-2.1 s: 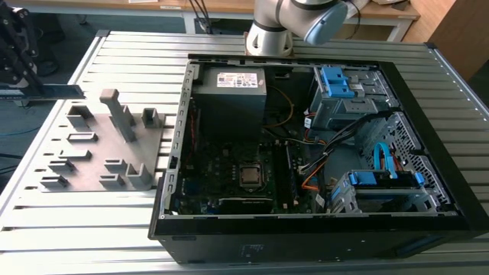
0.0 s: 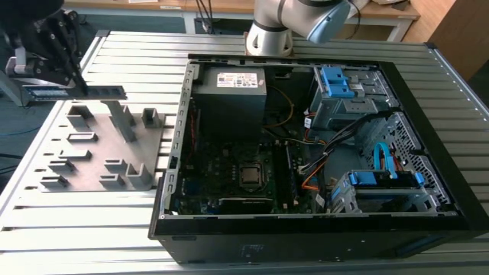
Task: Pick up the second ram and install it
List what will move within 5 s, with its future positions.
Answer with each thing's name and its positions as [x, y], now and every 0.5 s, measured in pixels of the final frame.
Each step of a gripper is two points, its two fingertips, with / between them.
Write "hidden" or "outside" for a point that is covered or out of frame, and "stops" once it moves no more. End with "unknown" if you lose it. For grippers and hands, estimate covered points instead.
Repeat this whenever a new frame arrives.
blue RAM stick: [75, 92] [85, 93] [96, 93] [106, 93] [116, 93] [125, 93] [134, 93] [143, 94] [151, 94] [158, 94] [166, 94]
gripper: [82, 93]/[81, 95] [92, 93]/[92, 95] [102, 94]/[102, 95] [112, 94]/[111, 96] [121, 94]/[121, 96] [131, 94]/[130, 96] [139, 94]/[139, 96] [148, 94]/[147, 96] [156, 94]/[155, 96] [163, 95]/[163, 96] [171, 95]/[171, 97]

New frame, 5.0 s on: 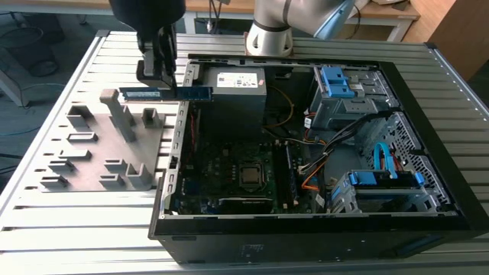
blue RAM stick: [166, 94] [174, 94] [182, 94] [189, 95] [198, 95] [206, 95] [213, 95] [221, 95] [227, 95] [231, 97] [234, 99]
gripper: [171, 95]/[171, 97] [179, 95]/[178, 97] [186, 95]/[186, 97] [194, 95]/[194, 97] [202, 95]/[202, 97] [209, 95]/[209, 97] [216, 95]/[216, 97] [225, 96]/[225, 97] [232, 96]/[232, 98] [234, 96]/[234, 97] [236, 100]/[237, 101]

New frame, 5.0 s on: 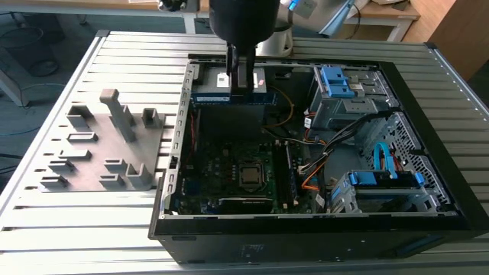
blue RAM stick: [234, 99] [237, 104] [239, 107] [241, 111] [242, 114] [244, 117] [245, 121] [250, 127] [254, 134] [258, 139] [263, 144]
gripper: [236, 100]/[237, 101] [239, 104]/[239, 106] [242, 108]/[242, 109] [243, 111]/[243, 113] [245, 115]/[245, 117] [246, 119]/[246, 120] [248, 122]/[248, 124] [255, 125]/[255, 127] [257, 131]/[258, 133] [259, 139]/[259, 141] [264, 144]/[264, 146]

